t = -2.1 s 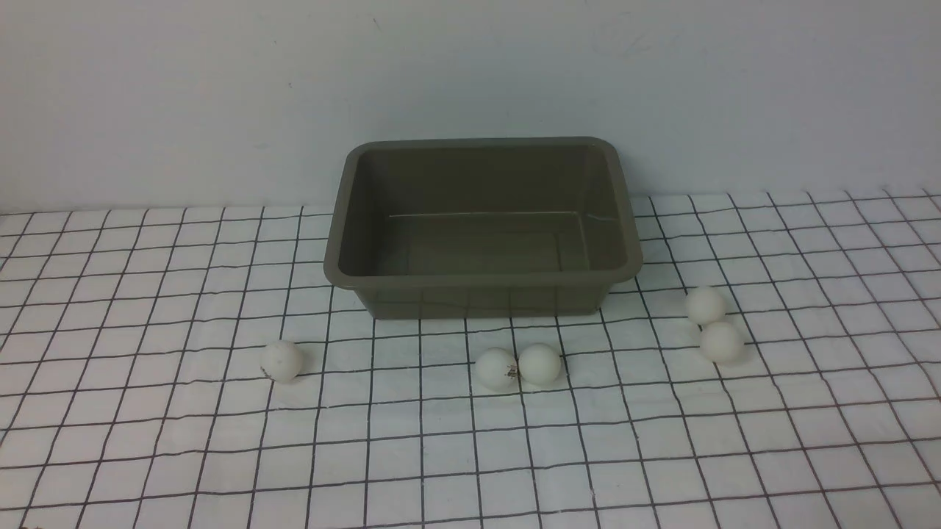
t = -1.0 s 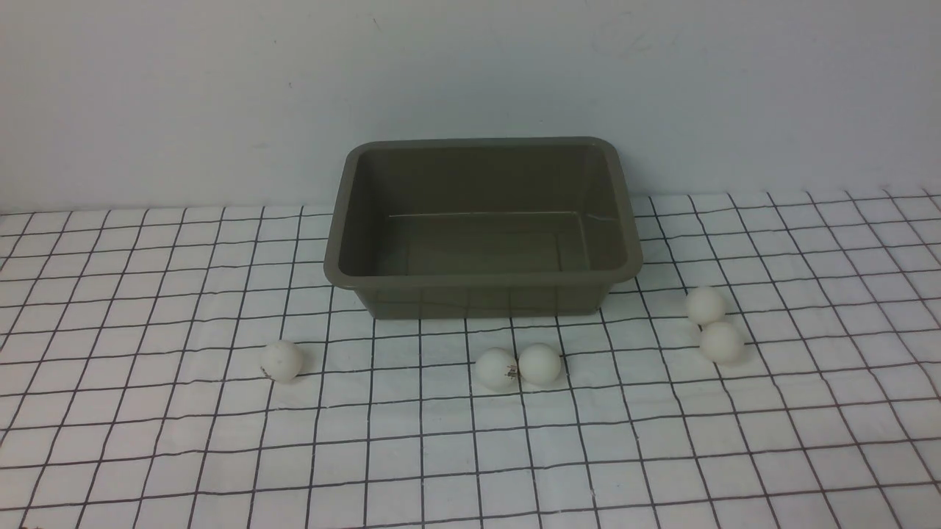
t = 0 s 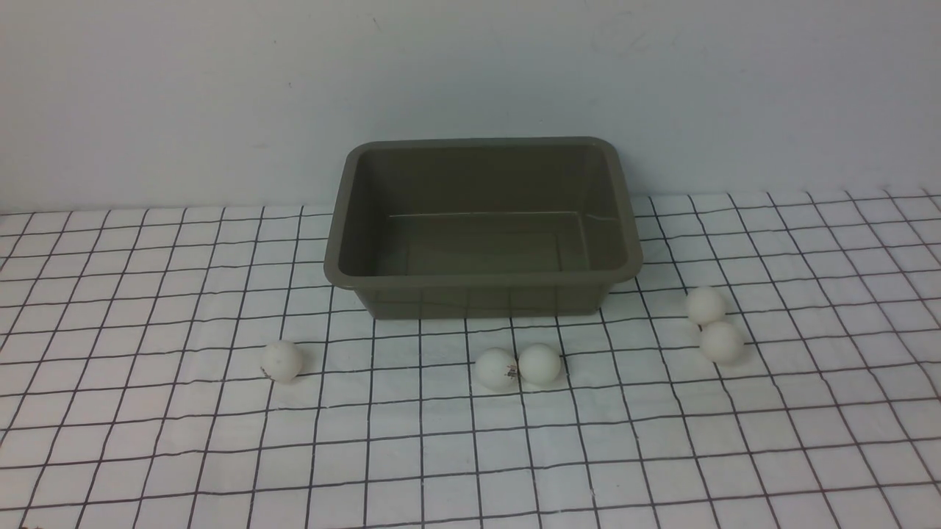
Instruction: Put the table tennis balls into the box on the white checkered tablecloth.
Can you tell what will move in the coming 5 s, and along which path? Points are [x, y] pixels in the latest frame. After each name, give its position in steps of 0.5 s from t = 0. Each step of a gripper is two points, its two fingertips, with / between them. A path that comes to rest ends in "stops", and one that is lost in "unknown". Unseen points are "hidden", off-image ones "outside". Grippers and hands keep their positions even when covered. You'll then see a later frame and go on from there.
robot's right gripper: outside [927, 281]/[927, 281] [715, 212]/[715, 212] [723, 183]/[723, 183] [740, 268]/[741, 268] [717, 263]/[729, 260] [695, 282]/[732, 272] [688, 294]/[725, 283] [685, 298]/[721, 287] stops

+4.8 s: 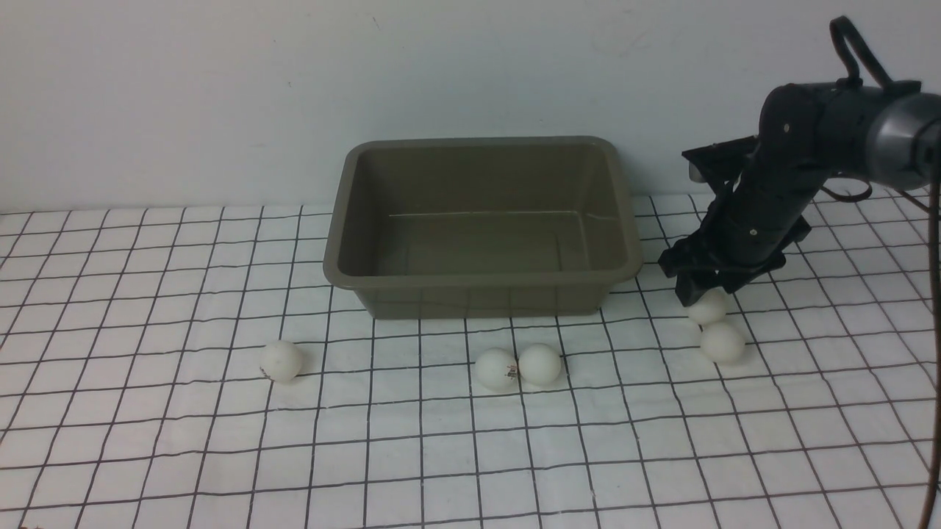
white table tennis ball: [706, 306] [706, 308] [710, 286] [703, 187] [560, 204] [545, 284] [512, 287] [497, 285] [490, 284] [497, 285] [509, 284]
white table tennis ball: [722, 342] [722, 342] [722, 342] [722, 342] [722, 342] [722, 342] [722, 342] [722, 342] [723, 343] [724, 344] [733, 326]
robot's right gripper: [685, 298]/[721, 288] [679, 323]/[713, 314] [686, 315]/[717, 306] [653, 158]/[686, 151] [532, 217]/[561, 202] [545, 204]/[587, 179] [695, 172]/[750, 153] [703, 325]/[754, 308] [693, 337]/[741, 319] [696, 355]/[741, 336] [710, 356]/[744, 341]

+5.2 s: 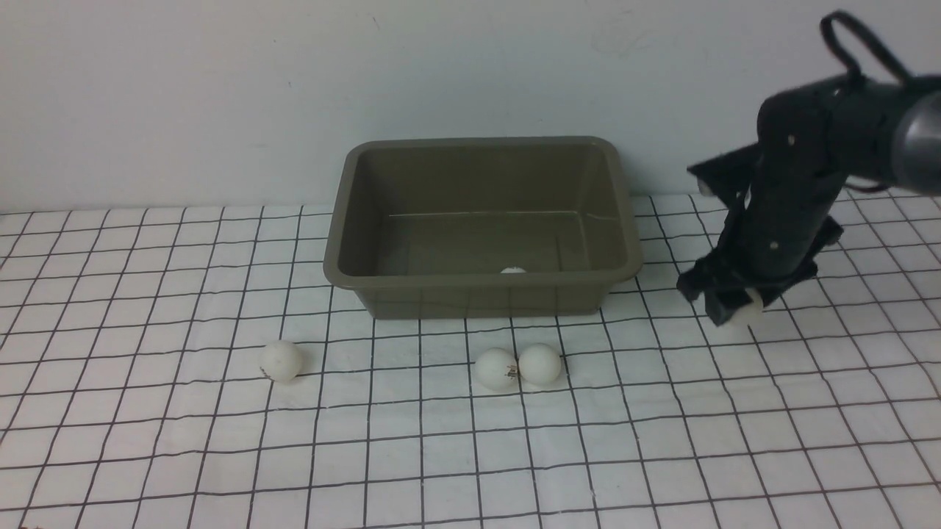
white table tennis ball: [743, 304] [664, 211] [560, 267] [566, 228] hidden hidden hidden [569, 209] stops
robot's right gripper: [718, 301]/[753, 286] [589, 207]/[623, 192] [546, 219]/[586, 195] [522, 179]/[569, 159] [568, 313]/[613, 286] [530, 370]/[571, 338] [527, 363]/[565, 329] [522, 355]/[561, 324] [523, 372]/[559, 343] [524, 383]/[559, 355] [537, 389]/[565, 367]

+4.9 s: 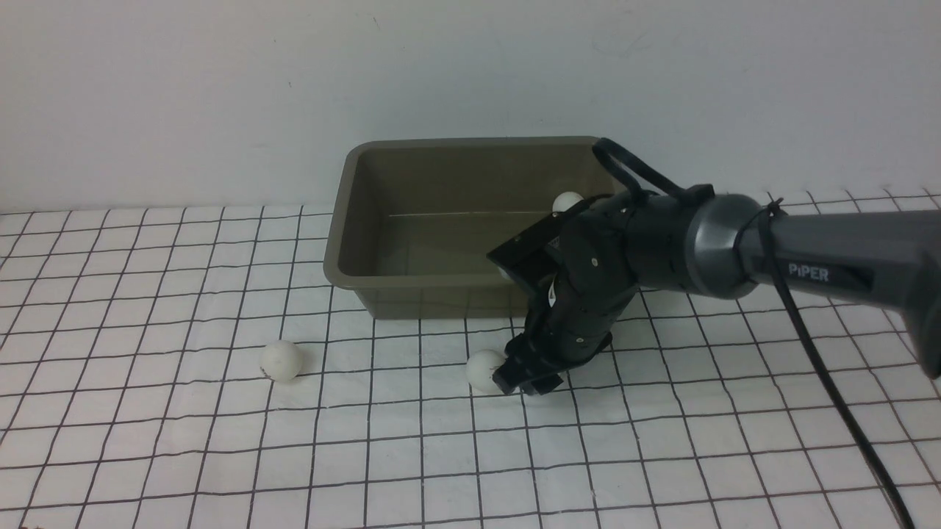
robot's right gripper: [533, 385]/[561, 363] [543, 375]/[573, 353] [515, 255]/[548, 233] [516, 217]/[555, 195] [502, 248]/[549, 227] [416, 309]/[465, 282] [477, 385]/[519, 353] [462, 352]/[501, 322] [461, 348]/[500, 318] [464, 365]/[502, 336] [474, 383]/[506, 358]

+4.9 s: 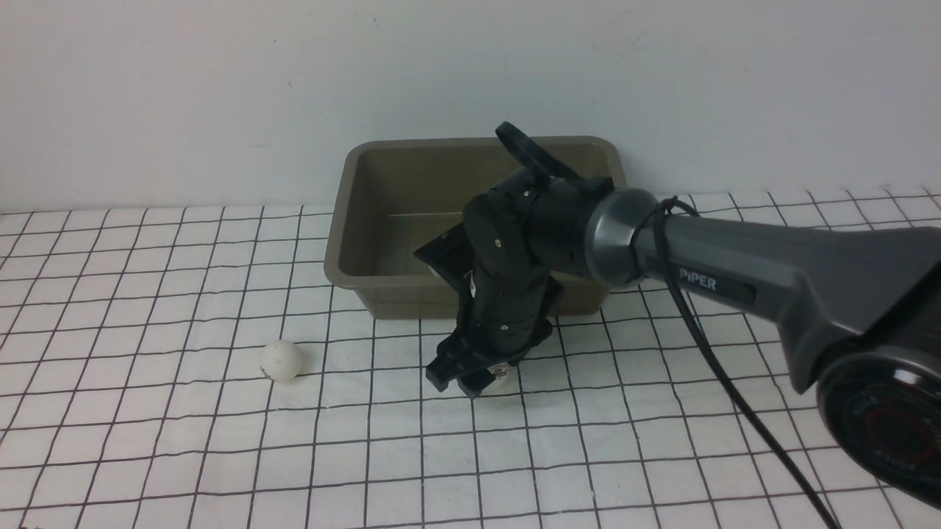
white table tennis ball: hidden hidden hidden [505, 285] hidden [429, 291] hidden hidden hidden hidden hidden
white table tennis ball: [488, 372] [490, 386] hidden hidden [526, 227] [487, 227] [465, 235] [458, 247] [456, 260] [460, 263] [464, 265]
robot's left gripper: outside outside outside outside outside outside [27, 527]/[27, 527] outside outside outside outside
robot's right gripper: [472, 384]/[506, 357] [474, 398]/[503, 375] [433, 210]/[468, 188] [515, 221]/[548, 206] [514, 204]/[550, 187] outside outside [861, 97]/[861, 97] [855, 143]/[855, 142] outside outside

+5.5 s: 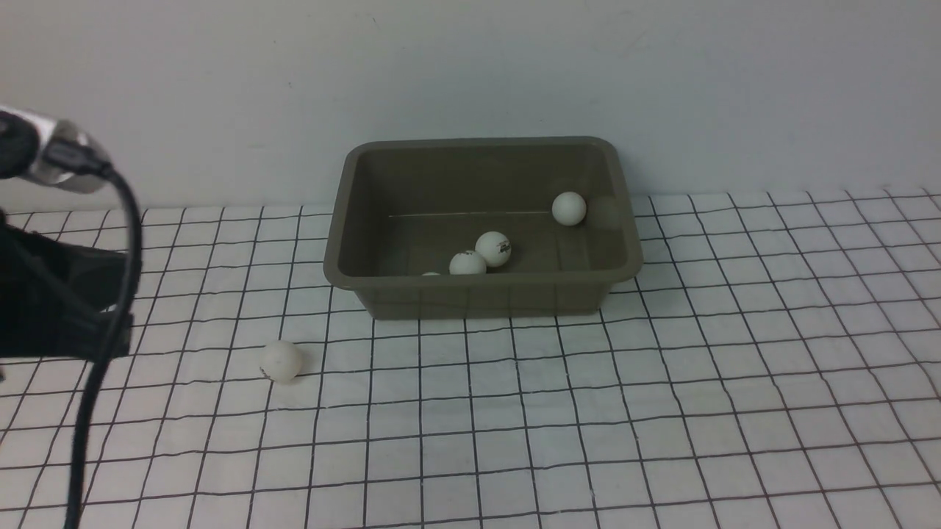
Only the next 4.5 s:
white table tennis ball: [468, 267] [468, 267] [468, 267] [468, 267] [468, 267] [468, 267] [468, 267] [468, 267] [488, 276] [496, 273]
white table tennis ball: [282, 360] [282, 360] [282, 360] hidden hidden [276, 345] hidden hidden [432, 217] [434, 213]
robot's left gripper: [123, 273]/[123, 273] [216, 318]/[243, 332] [262, 305]/[308, 324] [260, 334]/[304, 352] [267, 355]/[305, 370] [274, 359]/[300, 370] [366, 152]/[395, 168] [445, 212]/[470, 226] [465, 114]/[481, 122] [401, 20]/[401, 20]

